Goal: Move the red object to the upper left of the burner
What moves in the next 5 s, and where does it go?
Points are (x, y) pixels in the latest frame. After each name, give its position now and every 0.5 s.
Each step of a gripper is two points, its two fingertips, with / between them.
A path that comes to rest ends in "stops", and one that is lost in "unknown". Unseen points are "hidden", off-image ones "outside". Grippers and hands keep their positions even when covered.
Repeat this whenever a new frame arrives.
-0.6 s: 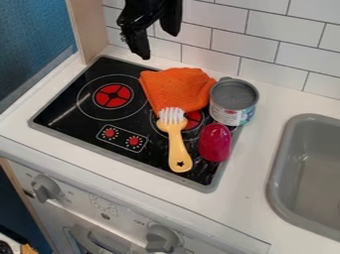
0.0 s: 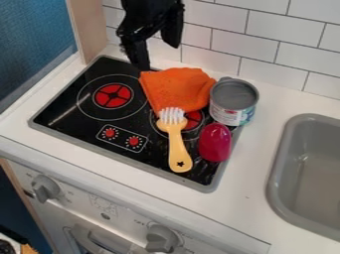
red plastic egg: (215, 142) (215, 142) (215, 142) (217, 141) (220, 140) (215, 131) (174, 90) (138, 58) (117, 59) (115, 66) (116, 65)
black robot gripper: (145, 70)/(175, 47) (167, 100)/(203, 78) (190, 129)/(231, 110) (201, 143)/(243, 127) (206, 145)/(244, 133) (202, 139)/(236, 129) (164, 99)/(192, 85) (129, 67)/(153, 50) (110, 67)/(129, 53) (109, 75)/(128, 60) (106, 75)/(128, 58)

